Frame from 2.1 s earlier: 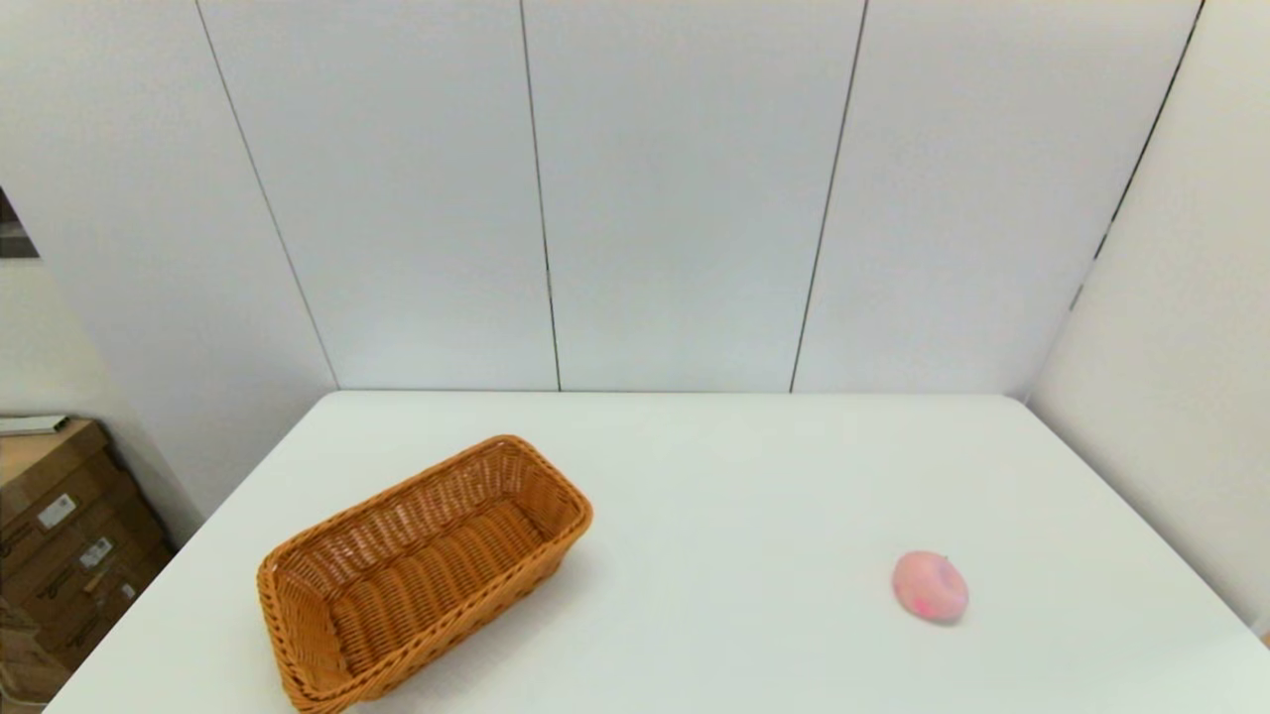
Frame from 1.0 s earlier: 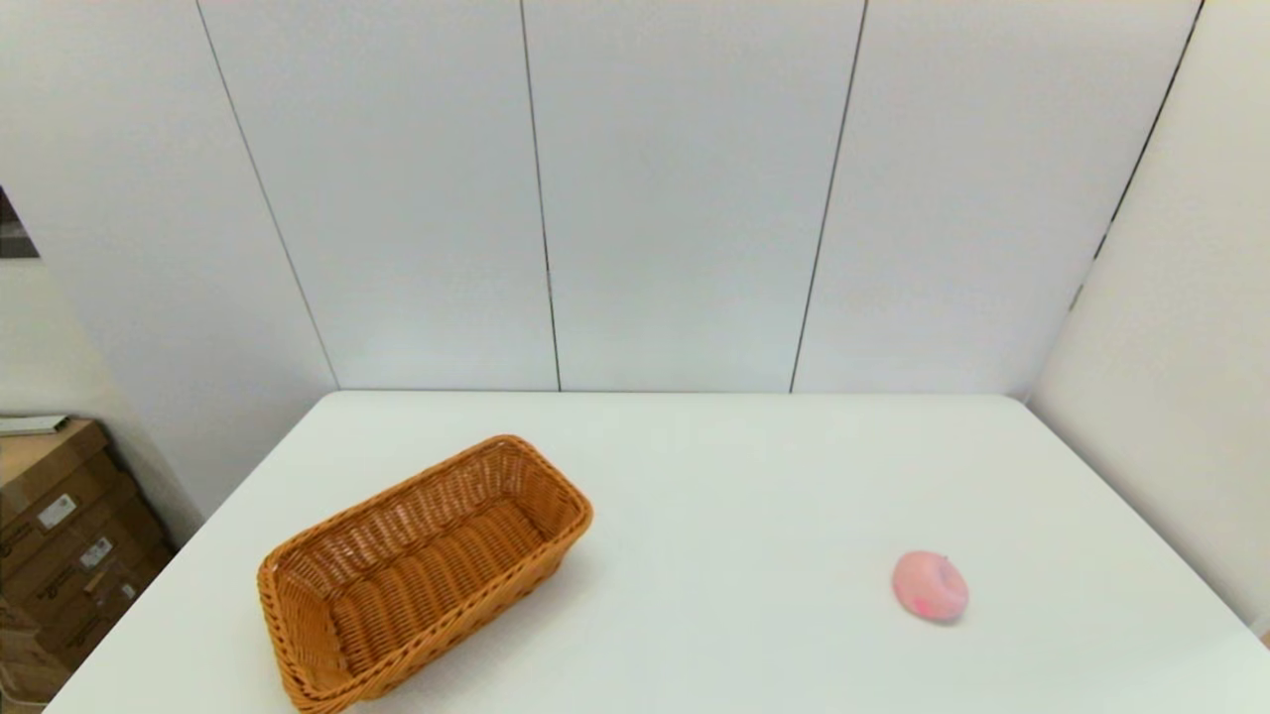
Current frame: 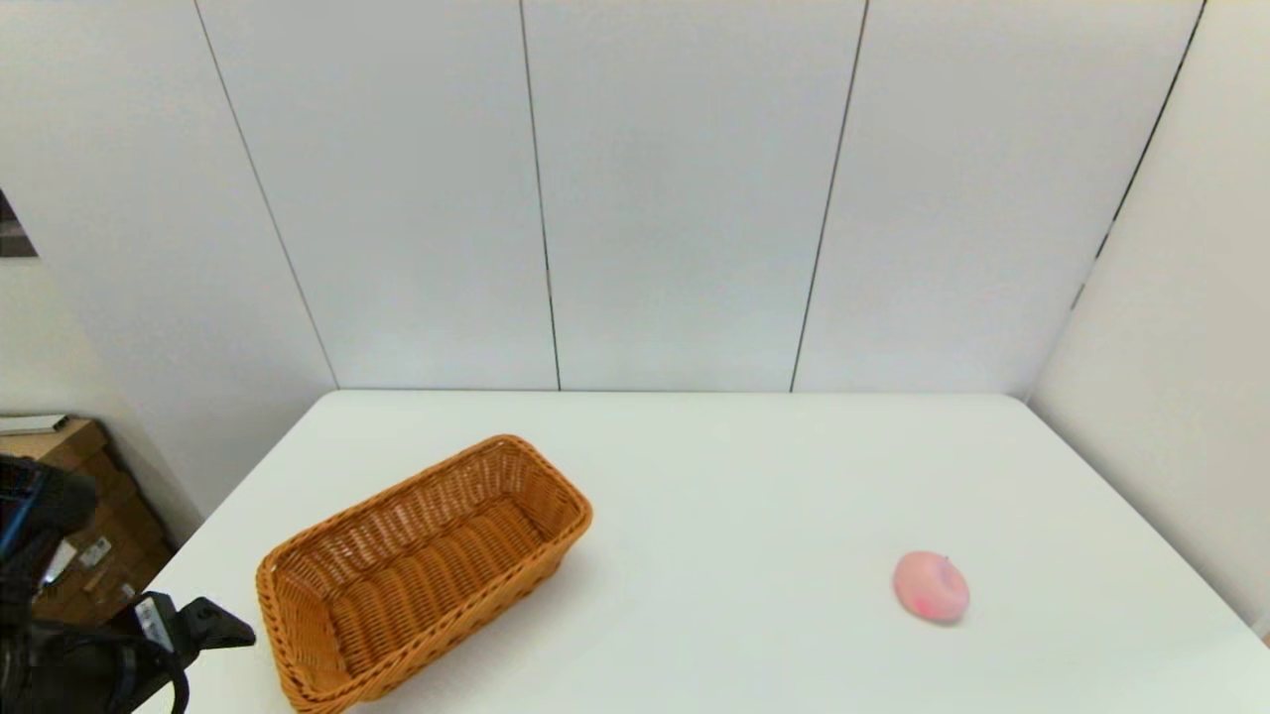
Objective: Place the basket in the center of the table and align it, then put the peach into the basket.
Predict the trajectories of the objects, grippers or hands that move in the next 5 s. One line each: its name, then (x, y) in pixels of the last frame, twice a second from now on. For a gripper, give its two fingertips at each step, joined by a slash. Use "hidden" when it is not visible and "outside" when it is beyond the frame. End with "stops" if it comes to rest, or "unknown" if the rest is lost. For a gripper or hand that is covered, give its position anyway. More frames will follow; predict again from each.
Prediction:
brown wicker basket: (423, 571) (423, 571) (423, 571) (428, 565) (457, 536) (486, 507) (547, 502) (629, 530) (681, 573) (695, 592) (695, 600)
robot's left gripper: outside/(241, 649) outside/(310, 621) (261, 684)/(354, 597) (285, 671)/(351, 608) (313, 632)/(324, 621) (325, 590)/(336, 580) (423, 510)/(434, 502) (488, 543)/(499, 538) (547, 564)/(557, 559) (556, 592)/(567, 588) (555, 602)/(565, 599)

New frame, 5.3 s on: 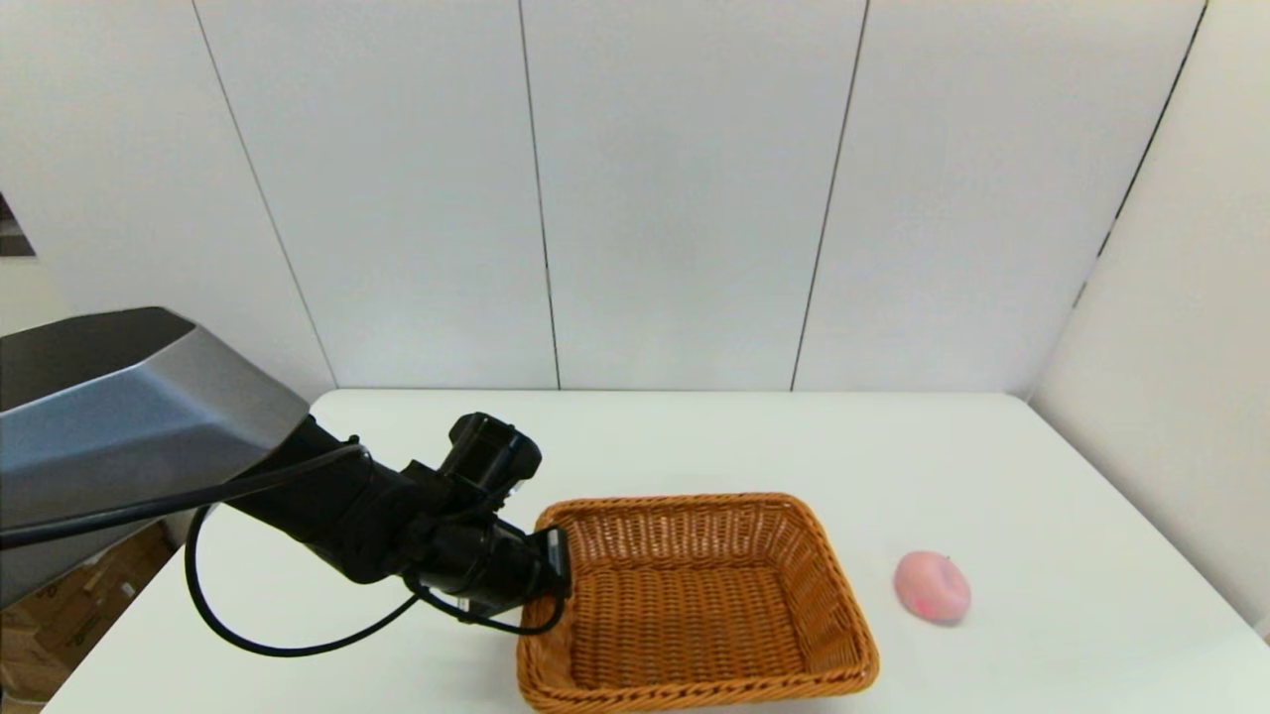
robot's left gripper: (556, 601)/(566, 597) (559, 594)/(569, 590) (561, 596)/(571, 592) (559, 598)/(572, 593) (535, 591)/(588, 571) (459, 486)/(524, 451) (265, 389)/(330, 347) (16, 535)/(94, 549) outside outside outside

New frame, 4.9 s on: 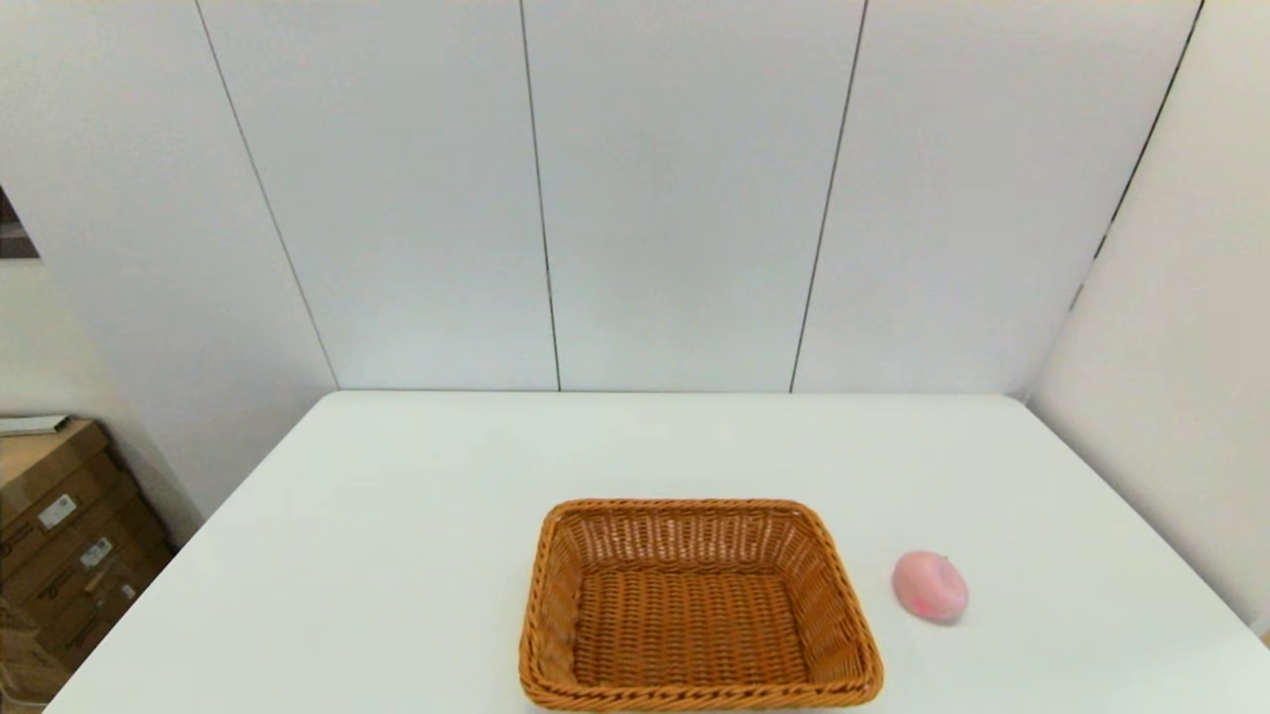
pink peach: (931, 587) (931, 587) (931, 587) (931, 587) (930, 587) (922, 582) (924, 533) (859, 478) (785, 483) (747, 534) (732, 568)
robot's right gripper: outside (1155, 659)/outside (947, 595)/(1044, 579) (910, 606)/(997, 589) (898, 599)/(984, 586) (912, 583)/(944, 580) (931, 563)/(933, 563) (885, 440)/(887, 440) (768, 490)/(771, 488) (747, 535)/(758, 529) (748, 501)/(809, 477)

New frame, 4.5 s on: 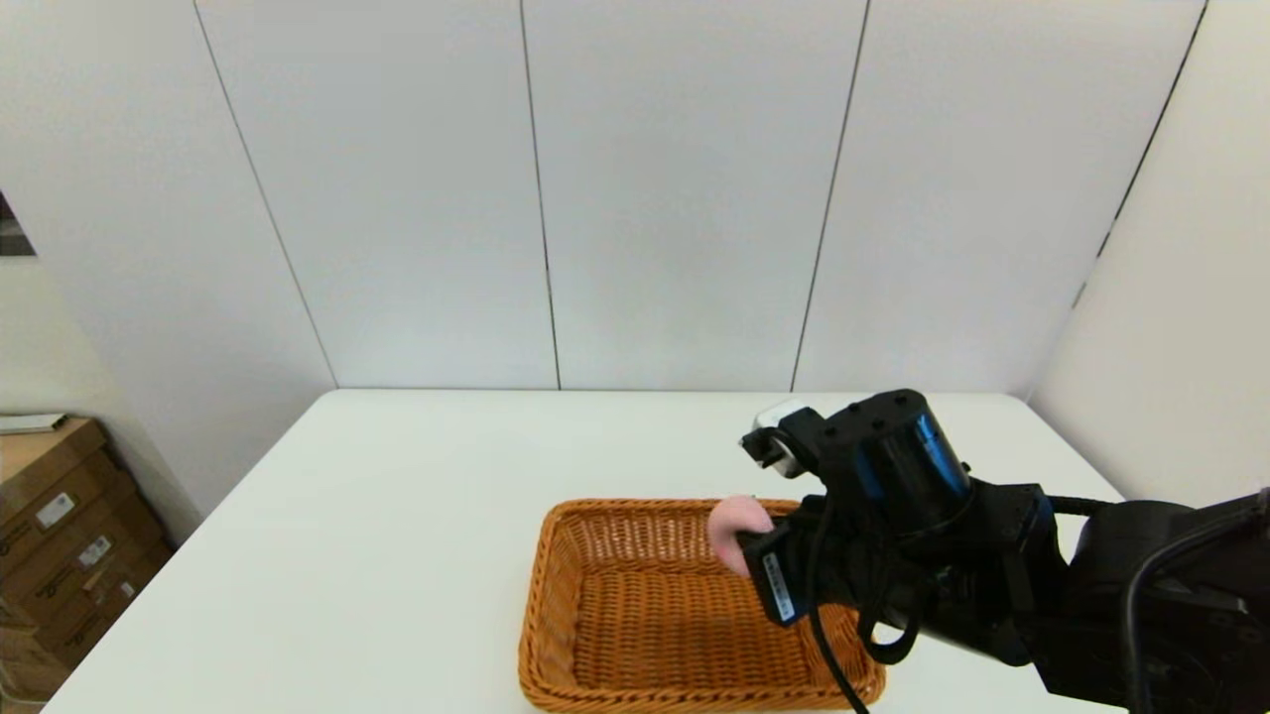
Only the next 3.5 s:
pink peach: (744, 537) (731, 571) (718, 604) (712, 617) stops
robot's right gripper: (745, 537)/(761, 528) (755, 494)/(817, 470) (919, 421)/(1027, 408) (1226, 522)/outside outside outside outside outside

